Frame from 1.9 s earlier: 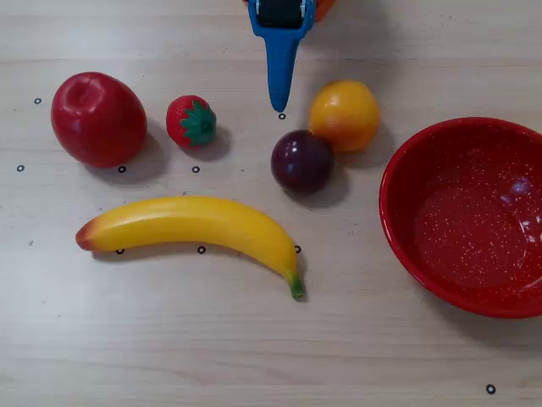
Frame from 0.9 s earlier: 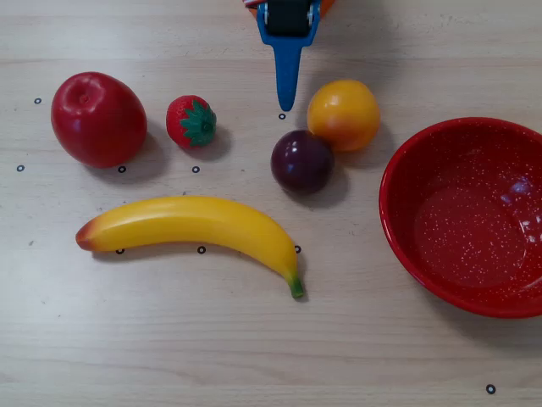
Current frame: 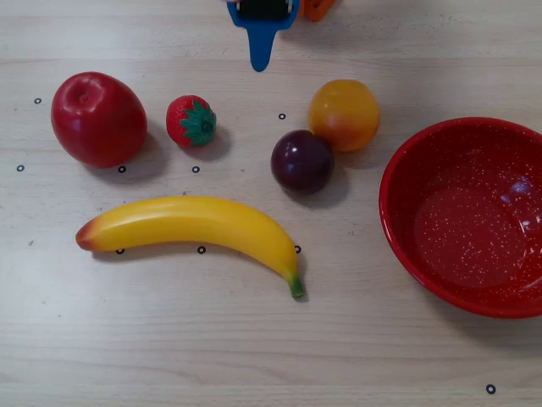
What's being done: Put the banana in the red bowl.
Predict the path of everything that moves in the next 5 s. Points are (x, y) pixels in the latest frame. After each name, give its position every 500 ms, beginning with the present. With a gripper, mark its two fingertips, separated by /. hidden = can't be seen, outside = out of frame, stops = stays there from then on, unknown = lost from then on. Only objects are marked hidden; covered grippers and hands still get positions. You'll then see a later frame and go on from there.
yellow banana: (196, 226) (196, 226) (196, 226) (196, 226) (196, 226) (196, 226) (196, 226) (196, 226) (196, 226) (201, 219) (223, 201)
blue robot gripper: (259, 70)/(260, 66) (207, 133)/(206, 105) (204, 220)/(195, 146) (201, 270)/(191, 172) (195, 291)/(187, 187) (207, 294)/(196, 187) (207, 288)/(196, 188) (206, 282)/(196, 189) (206, 276)/(196, 190) (203, 254)/(196, 190) (221, 232)/(216, 175)

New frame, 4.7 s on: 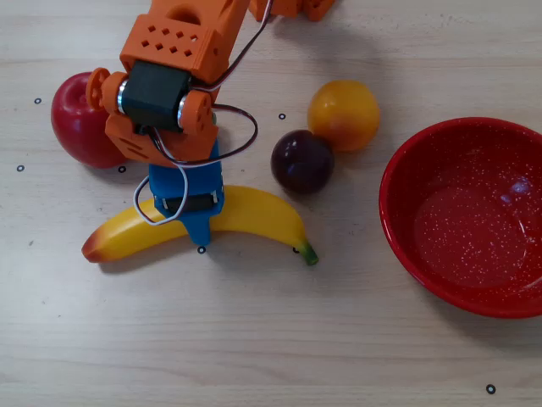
yellow banana: (203, 216) (237, 190) (270, 164) (303, 138) (374, 177) (446, 217) (476, 229) (480, 223) (484, 217) stops
blue robot gripper: (202, 245)/(196, 190) (233, 223)/(229, 165) (264, 200)/(263, 140) (296, 178)/(297, 114) (387, 196)/(359, 143) (479, 215)/(421, 172) (469, 193)/(414, 156) (390, 143)/(360, 110) (311, 94)/(306, 65) (296, 91)/(296, 70) (296, 101)/(296, 86)

